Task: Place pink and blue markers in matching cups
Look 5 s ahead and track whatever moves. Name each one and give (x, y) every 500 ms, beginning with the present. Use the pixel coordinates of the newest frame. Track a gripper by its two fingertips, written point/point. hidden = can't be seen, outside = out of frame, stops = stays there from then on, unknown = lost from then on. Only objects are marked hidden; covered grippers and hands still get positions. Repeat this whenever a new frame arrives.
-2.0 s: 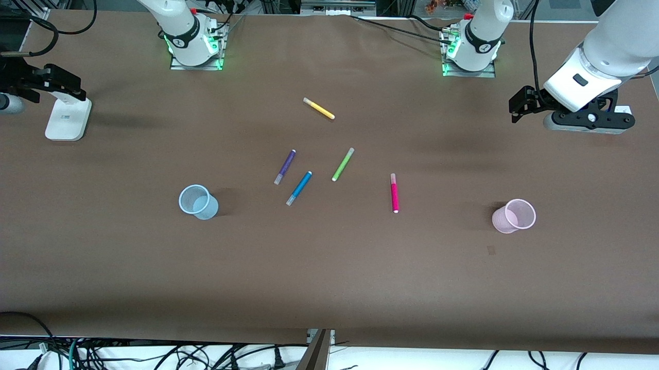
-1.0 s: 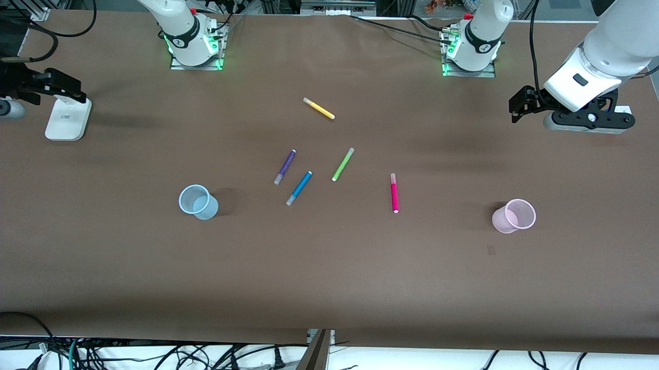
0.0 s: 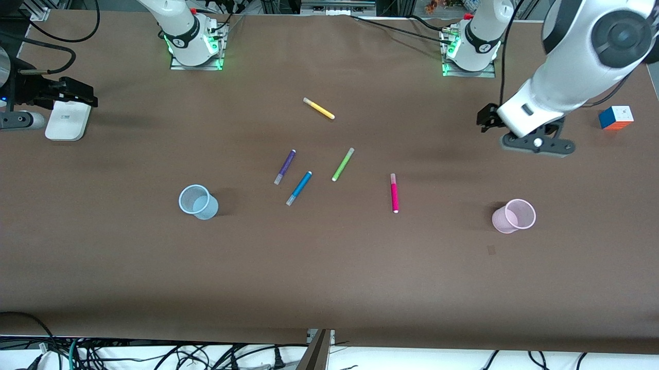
pink marker: (394, 193) (394, 193) (394, 193) (394, 193) (394, 193) (392, 192) (422, 190) (451, 187) hidden hidden hidden
robot's left gripper: (483, 129)/(522, 134) (442, 153)/(477, 154) (402, 172)/(432, 174) (386, 177)/(413, 181) (385, 180)/(410, 185) (390, 181)/(397, 183) (412, 173)/(417, 174) (461, 168)/(467, 170) (504, 155)/(510, 159) (558, 170)/(563, 175) (562, 199)/(565, 205)
robot's right gripper: (54, 106)/(95, 104) (75, 126)/(114, 123) (139, 150)/(172, 158) (195, 157)/(219, 178) (199, 158)/(222, 180) (202, 158)/(225, 180) (220, 162)/(244, 183) (260, 169)/(281, 189) (273, 182)/(293, 200) (285, 184)/(304, 200) (293, 188)/(301, 194)

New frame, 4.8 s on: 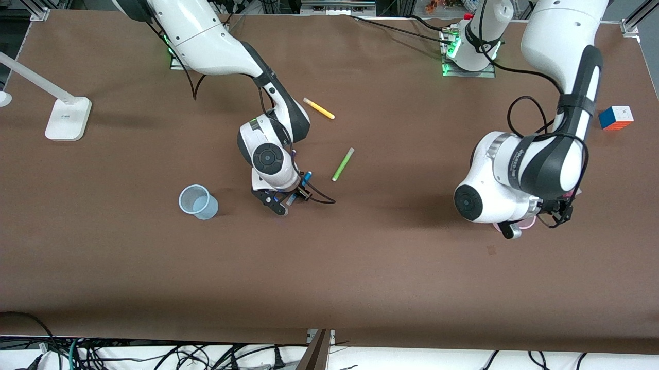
blue marker: (299, 188) (272, 182) (245, 176) (216, 178) (185, 184) (196, 190) (200, 191) (202, 198) stops
robot's left gripper: (568, 193)/(571, 199) (561, 205)/(564, 210) (549, 199)/(552, 205) (547, 194)/(555, 208) (539, 188)/(556, 216) (539, 178)/(564, 202) (548, 180)/(583, 204) (557, 166)/(596, 189) (564, 167)/(612, 179) (546, 138)/(590, 143) (556, 139)/(600, 142)
robot's right gripper: (290, 185)/(303, 196) (296, 190)/(299, 193) (262, 181)/(267, 184) (186, 173)/(191, 175) (182, 185)/(185, 188) (196, 191)/(197, 195) (203, 188)/(204, 192) (199, 185)/(202, 196) (175, 179)/(183, 198) (106, 159)/(135, 169) (56, 140)/(96, 144)

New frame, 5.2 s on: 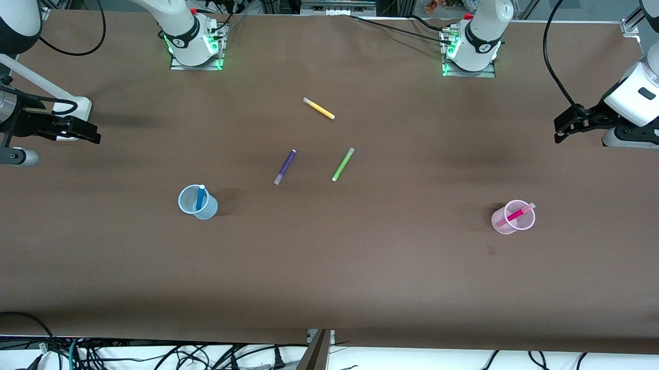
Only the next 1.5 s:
robot's right gripper: (57, 136)/(97, 139) (60, 131)/(99, 134) (35, 123)/(76, 127) (29, 105)/(72, 109)

